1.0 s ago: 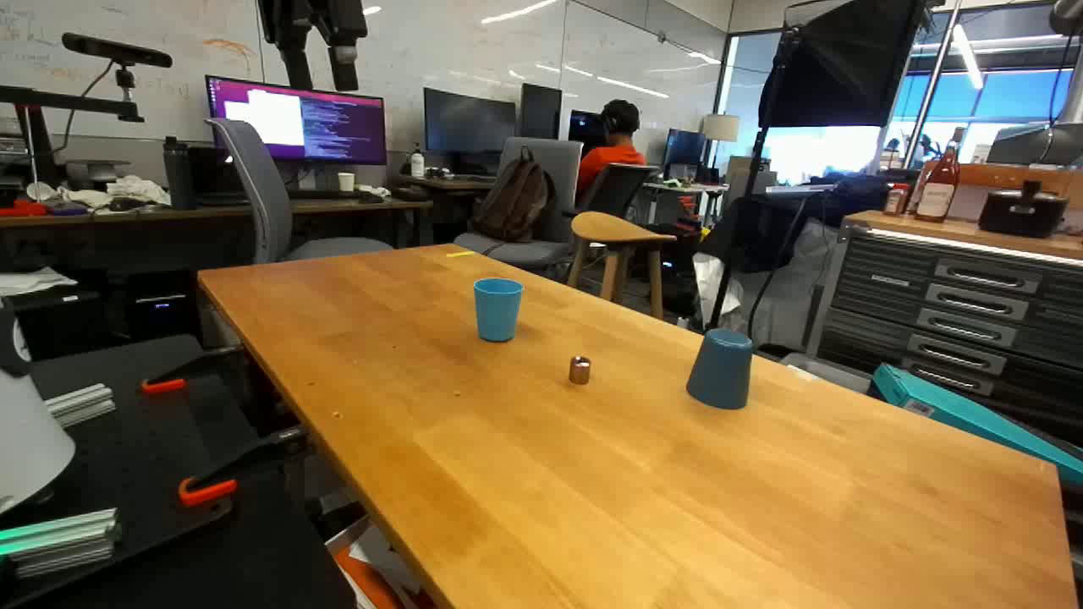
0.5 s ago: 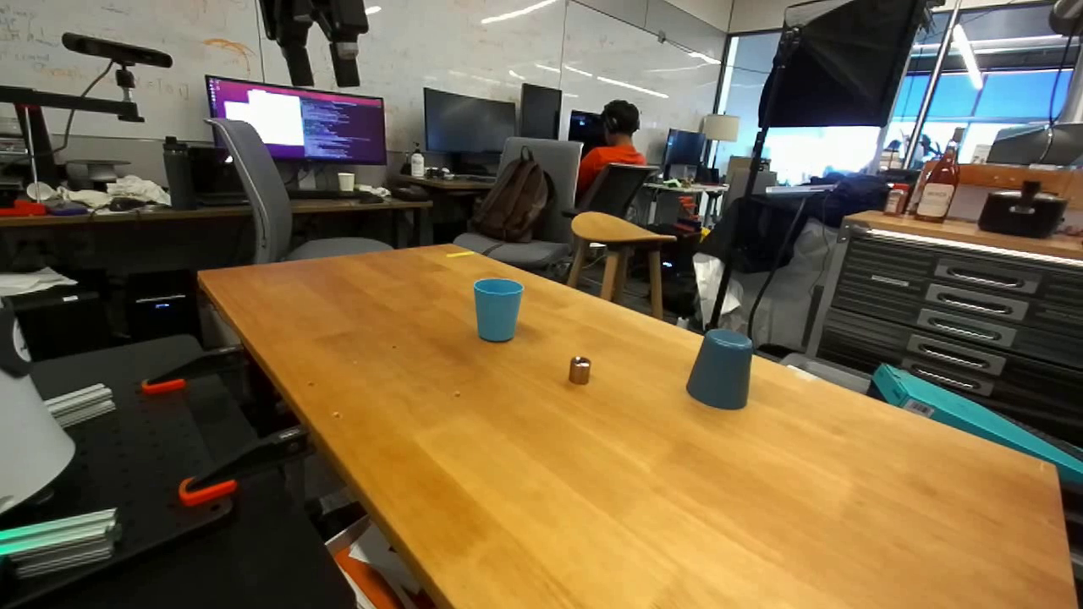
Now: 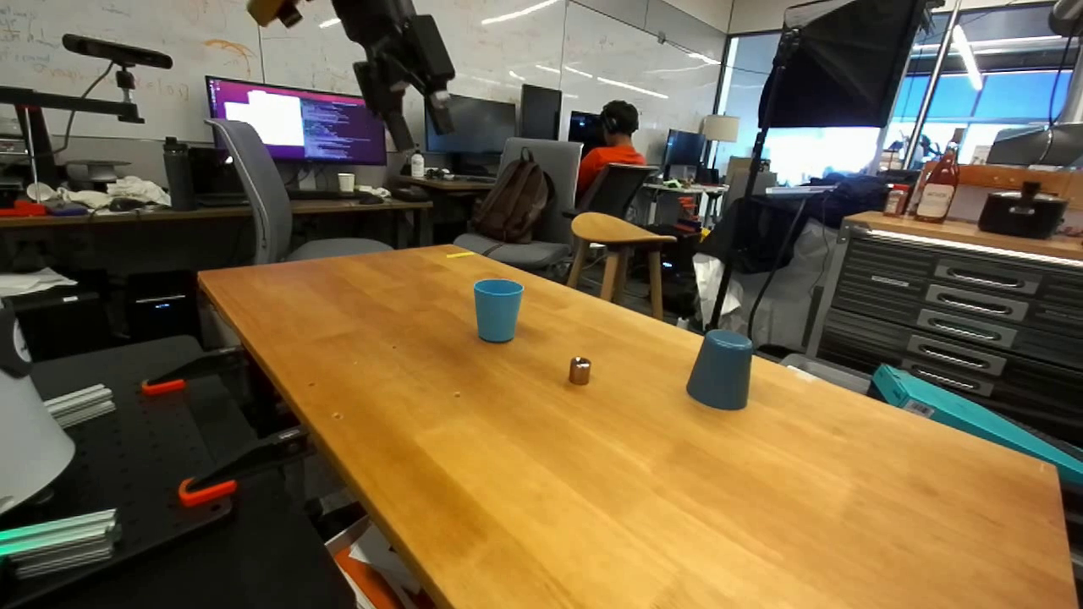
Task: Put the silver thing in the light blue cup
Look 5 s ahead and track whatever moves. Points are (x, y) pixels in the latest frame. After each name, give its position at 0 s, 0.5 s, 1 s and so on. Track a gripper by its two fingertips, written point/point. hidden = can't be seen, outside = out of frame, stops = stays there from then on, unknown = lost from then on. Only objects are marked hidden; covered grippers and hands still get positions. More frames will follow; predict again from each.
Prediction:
small silver cylinder: (579, 369) (579, 369) (579, 369) (579, 369) (579, 369) (579, 369) (572, 364) (552, 341) (525, 306) (498, 271) hidden
gripper: (444, 129)/(406, 146) (503, 263)/(469, 261) (521, 324)/(496, 313) (565, 369)/(551, 347) (579, 377)/(571, 351) (582, 387)/(577, 367) (582, 381)/(580, 371) (545, 336)/(542, 327) (504, 287)/(501, 279) (498, 279)/(495, 271) (510, 287)/(501, 269)

